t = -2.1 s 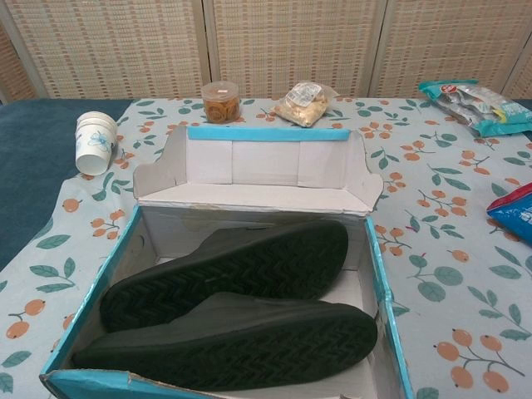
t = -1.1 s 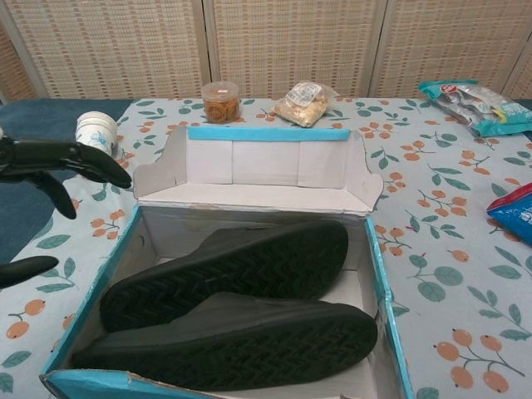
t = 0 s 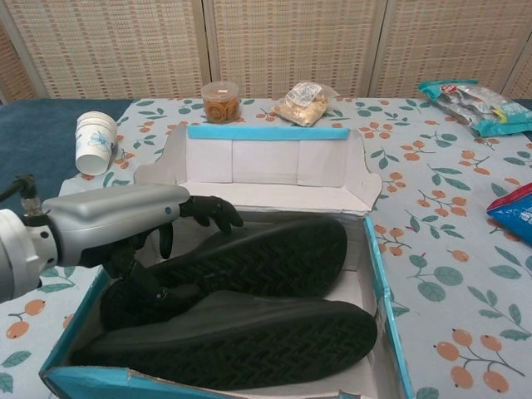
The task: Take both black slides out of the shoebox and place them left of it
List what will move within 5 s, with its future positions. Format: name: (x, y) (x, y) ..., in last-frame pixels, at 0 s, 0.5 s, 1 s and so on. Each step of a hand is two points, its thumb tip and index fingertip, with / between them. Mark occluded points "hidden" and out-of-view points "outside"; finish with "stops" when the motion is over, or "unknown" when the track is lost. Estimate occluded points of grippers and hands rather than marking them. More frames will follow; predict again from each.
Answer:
black slide sandal: (229, 271) (224, 274) (214, 294) (218, 301) (241, 248) (233, 265) (244, 272) (253, 224) (203, 120) (86, 60) (0, 104)
black slide sandal: (232, 342) (230, 347) (226, 367) (231, 377) (248, 341) (238, 364) (257, 385) (269, 371) (270, 356) stops
blue cardboard shoebox: (239, 274) (236, 277) (229, 292) (230, 293) (248, 268) (238, 282) (259, 300) (268, 290) (272, 281) stops
left robot hand: (199, 289)/(241, 224) (209, 284)/(234, 244) (212, 297)/(223, 259) (211, 283)/(232, 253) (230, 229)/(248, 203) (222, 243)/(241, 218) (237, 245)/(261, 217) (239, 192)/(259, 167) (187, 86)/(206, 65) (120, 13)/(137, 0) outside

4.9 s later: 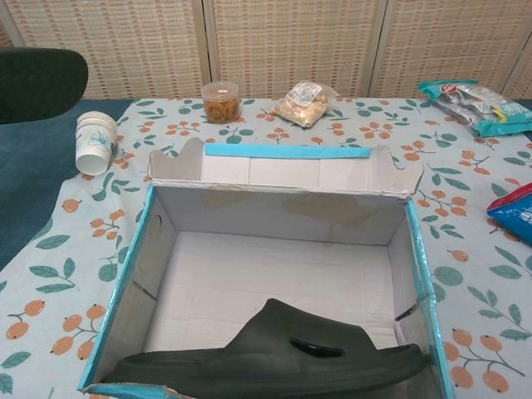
black slide sandal: (0, 90) (0, 162) (8, 176) (40, 196) (73, 216) stops
black slide sandal: (270, 356) (270, 356) (270, 356) (270, 356) (270, 356) (270, 356) (270, 356) (270, 357) (272, 382) (272, 388) (272, 393)
blue cardboard shoebox: (272, 281) (272, 281) (272, 281) (272, 281) (272, 281) (272, 281) (272, 281) (271, 283) (269, 297) (269, 302) (269, 302)
stack of white paper cups: (96, 143) (96, 143) (99, 142) (109, 140) stops
left robot hand: outside outside (10, 202)/(38, 136) (18, 216)/(62, 147) (41, 205)/(70, 141) (19, 180)/(67, 112) (55, 241)/(158, 130) (146, 333)/(262, 188) (230, 391)/(326, 273) (233, 397)/(329, 302) (233, 397)/(334, 298)

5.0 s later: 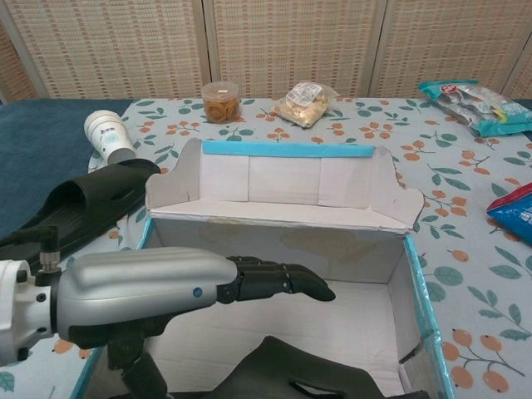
black slide sandal: (272, 393) (272, 393) (272, 393) (272, 393) (279, 380) (266, 310) (256, 280) (256, 280) (256, 281) (254, 285) (246, 252)
blue cardboard shoebox: (269, 302) (269, 302) (269, 302) (269, 302) (280, 290) (271, 259) (259, 242) (259, 242) (259, 242) (258, 244) (247, 244)
left robot hand: (233, 397)/(334, 298) (232, 387)/(325, 275) (210, 377)/(303, 269) (192, 347)/(277, 247) (182, 328)/(262, 231) (176, 319)/(256, 221) (186, 313)/(263, 215) (206, 314)/(282, 214) (233, 302)/(290, 216) (239, 304)/(283, 245) (225, 262)/(261, 215)
right robot hand: outside outside (530, 287)/(419, 212) (472, 308)/(377, 265) (432, 298)/(421, 290) (404, 262)/(380, 245) (395, 259)/(303, 197) (465, 219)/(374, 115) (530, 187)/(492, 93) outside outside

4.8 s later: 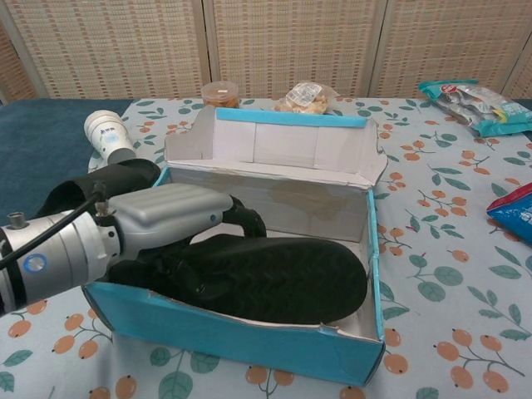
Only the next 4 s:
black slide sandal: (73, 216) (73, 216) (73, 216) (73, 216) (73, 216) (73, 216) (73, 216) (73, 217) (80, 226)
black slide sandal: (241, 278) (254, 211) (254, 190) (173, 90) (31, 91) (23, 121) (56, 153) (56, 171) (52, 183)
blue cardboard shoebox: (249, 246) (243, 240) (217, 262) stops
left robot hand: (229, 288)/(262, 244) (218, 224)/(260, 171) (224, 199)/(247, 145) (146, 104)/(164, 38) outside (4, 145)/(32, 79) (37, 170)/(74, 93) (63, 193)/(78, 131) (0, 193)/(53, 119)

